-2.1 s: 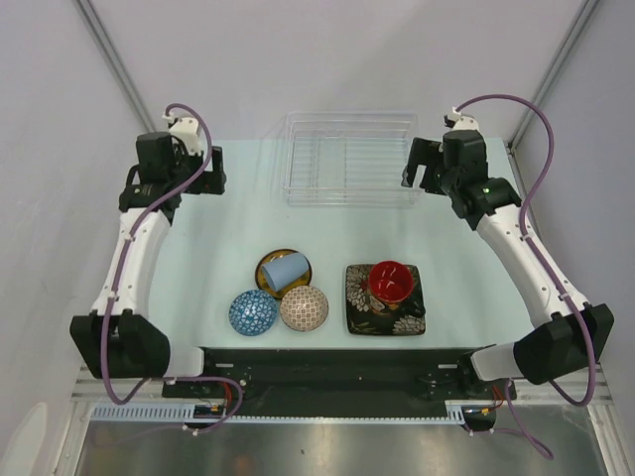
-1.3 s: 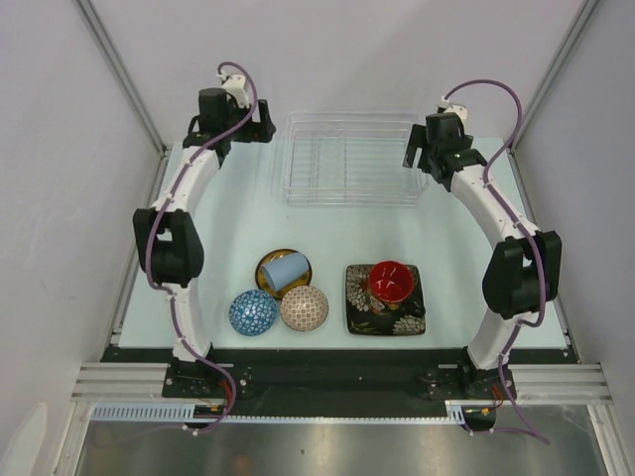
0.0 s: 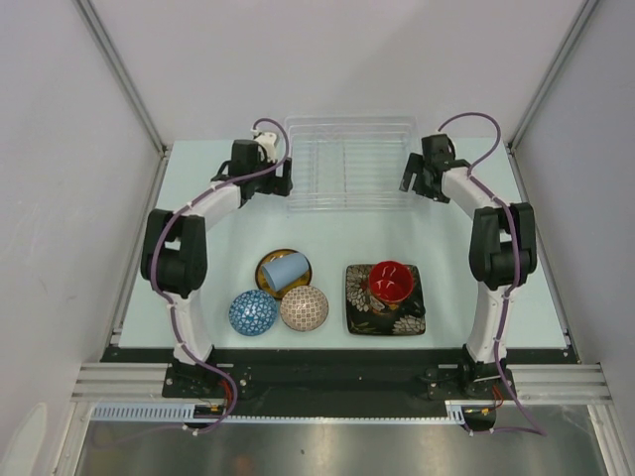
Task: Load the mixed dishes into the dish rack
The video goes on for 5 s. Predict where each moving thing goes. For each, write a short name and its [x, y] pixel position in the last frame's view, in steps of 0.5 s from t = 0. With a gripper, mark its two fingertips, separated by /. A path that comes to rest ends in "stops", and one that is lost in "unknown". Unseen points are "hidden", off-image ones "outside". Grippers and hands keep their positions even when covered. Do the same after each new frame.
clear wire dish rack: [350, 166] [347, 172] [326, 189] [322, 195] [327, 195] [333, 194] stops
robot's left gripper: [264, 181]/[291, 186] [258, 190]/[285, 196] [244, 207]/[272, 215] [248, 206]/[276, 215] [255, 191]/[282, 200] [259, 177]/[286, 186] [219, 190]/[249, 199] [215, 264]/[239, 283] [220, 290]/[239, 312] [233, 297]/[247, 319] [242, 308]/[246, 312]
robot's right gripper: [407, 191]/[434, 198] [396, 201]/[423, 207] [380, 216]/[408, 220] [374, 226]/[403, 229] [382, 222]/[414, 226] [385, 211]/[418, 214] [330, 245]/[359, 233] [327, 265]/[355, 251] [343, 242]/[373, 231] [348, 236]/[379, 228] [349, 238]/[380, 229]

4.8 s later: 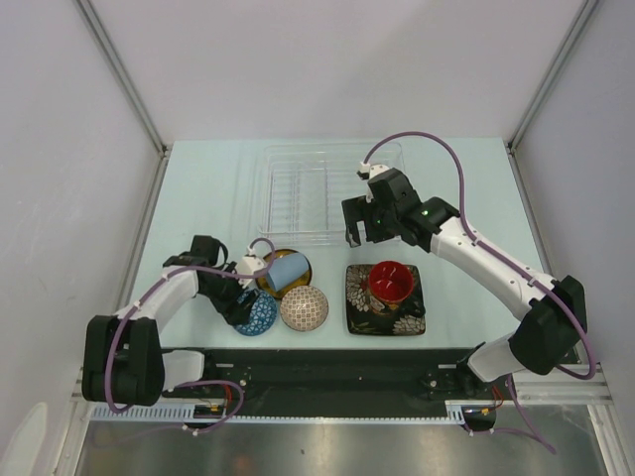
blue patterned bowl: [253, 312] [243, 311] [232, 170] hidden [273, 162] [276, 165] [280, 171] stops
robot's left gripper: [236, 303]/[249, 321] [238, 302]/[238, 302] [210, 164]/[210, 164] [251, 161]/[251, 161] [255, 151]/[255, 151] [267, 159]/[267, 159] [269, 164]/[273, 167] [269, 167]/[282, 176] [243, 146]/[267, 158] [256, 258]/[272, 280] [276, 287]/[291, 303]
robot's right gripper: [349, 237]/[380, 229] [350, 238]/[381, 229] [358, 240]/[389, 233] [381, 221]/[414, 220] [383, 227]/[416, 227] [383, 229]/[416, 230] [384, 231]/[416, 232] [383, 231]/[417, 232] [380, 237]/[414, 236] [379, 241]/[413, 238] [385, 243]/[420, 240]

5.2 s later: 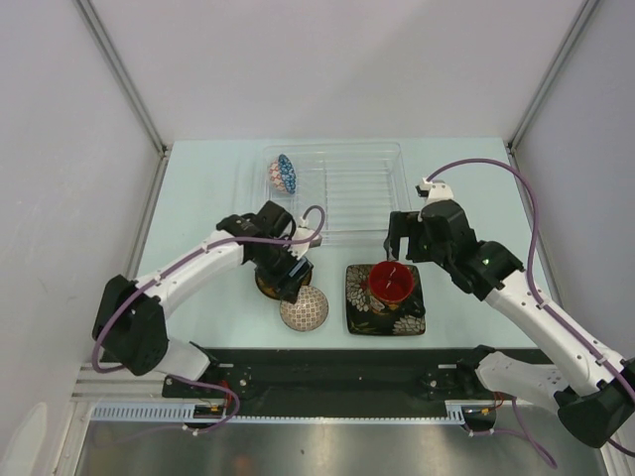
clear wire dish rack: [333, 194] [333, 194] [333, 194] [333, 194] [334, 194] [337, 190] [342, 183] [342, 180] [335, 184] [326, 191] [324, 197]
blue patterned bowl: [283, 175] [283, 175] [283, 175] [283, 175] hidden [284, 173] hidden [292, 156] [286, 160] [278, 167] [278, 172]
brown patterned bowl: [304, 308] [304, 308] [307, 310] [306, 253] [271, 216] [271, 202] [278, 176] [279, 187] [277, 199] [271, 207] [269, 212]
robot's left gripper: [280, 286]/[295, 301] [289, 293]/[301, 306] [299, 299]/[301, 301] [296, 251]/[296, 251] [249, 209]/[249, 209] [248, 193]/[248, 193] [267, 165]/[267, 165] [269, 175]/[269, 175] [270, 187]/[270, 187] [260, 202]/[260, 202] [257, 208]/[257, 208]

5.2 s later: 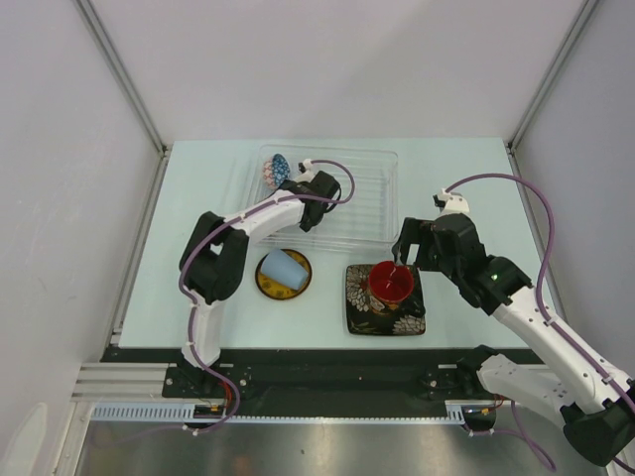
black floral mug with red interior: [390, 288] [390, 288] [390, 288] [390, 288] [390, 288] [390, 288] [390, 288] [390, 288] [388, 287] [380, 265] [365, 206]
robot's left gripper: [258, 208]/[258, 208] [255, 200]/[272, 213] [253, 177]/[283, 194] [261, 183]/[294, 202] [261, 193]/[293, 211] [259, 192]/[291, 210] [238, 184]/[272, 198] [213, 173]/[251, 183] [213, 175]/[250, 185] [215, 174]/[252, 183] [234, 163]/[268, 167]
robot's right gripper: [394, 248]/[429, 250] [394, 249]/[429, 251] [397, 253]/[432, 254] [377, 282]/[410, 275] [366, 271]/[399, 259] [360, 284]/[389, 265] [358, 307]/[379, 288] [358, 305]/[375, 291] [369, 309]/[378, 301] [372, 304]/[376, 301] [380, 166]/[383, 166]

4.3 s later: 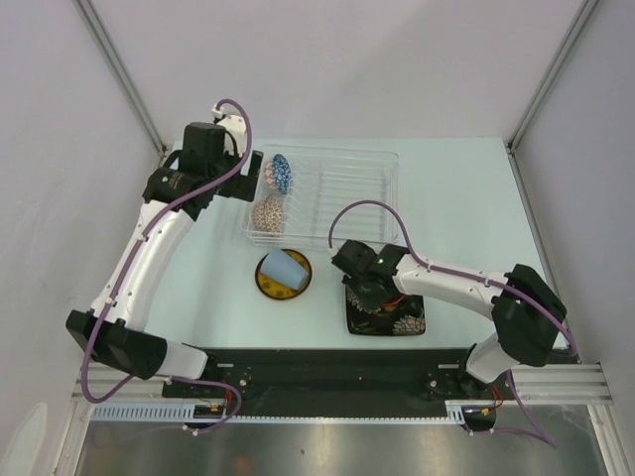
black floral mug with red interior: [386, 287] [370, 228] [355, 169] [335, 157] [336, 154] [330, 145] [329, 128] [329, 127] [325, 126] [317, 126] [310, 119]
robot's left gripper: [213, 175]/[250, 184] [225, 166]/[261, 173] [259, 183]/[285, 188] [299, 189]/[322, 196] [315, 181]/[338, 186] [319, 177]/[340, 180] [329, 165]/[333, 165] [329, 165]/[333, 164] [324, 167]/[328, 166] [311, 164]/[314, 163] [299, 144]/[303, 144]
robot's right gripper: [370, 306]/[374, 303] [357, 217]/[361, 216] [360, 134]/[359, 136] [338, 137]/[335, 140] [337, 134]/[335, 137] [335, 125]/[332, 128] [340, 114]/[336, 116] [340, 113]/[336, 116] [343, 111]/[316, 131] [338, 133]/[316, 157] [408, 134]/[382, 155]

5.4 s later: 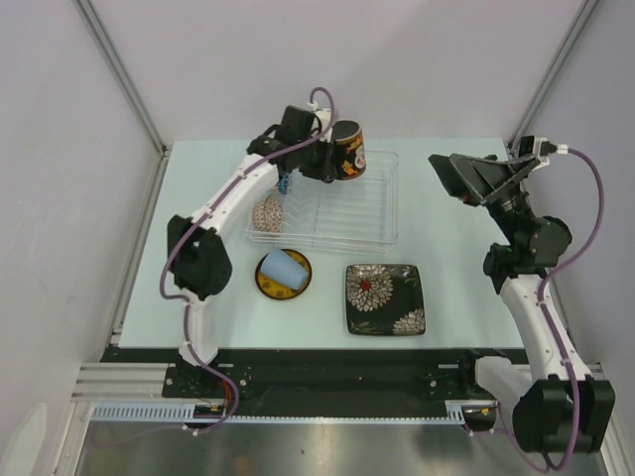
black floral mug with red interior: [345, 151] [364, 159] [365, 178] [370, 183] stops
robot's left gripper: [331, 173]/[336, 174] [349, 180]/[353, 181] [350, 199]/[354, 201] [354, 202]/[358, 204] [356, 202]/[359, 204] [348, 202]/[362, 210] [330, 168]/[348, 183] [300, 252]/[309, 273] [318, 266]/[325, 286] [332, 280]/[336, 301] [341, 278]/[345, 301]
robot's right gripper: [452, 153]/[433, 154] [442, 173]/[436, 178] [443, 177]/[438, 185] [442, 176]/[437, 185] [441, 175]/[436, 186] [435, 181]/[434, 193] [427, 219]/[443, 238] [421, 270]/[444, 291] [411, 285]/[432, 304] [401, 280]/[421, 297] [398, 280]/[416, 294]

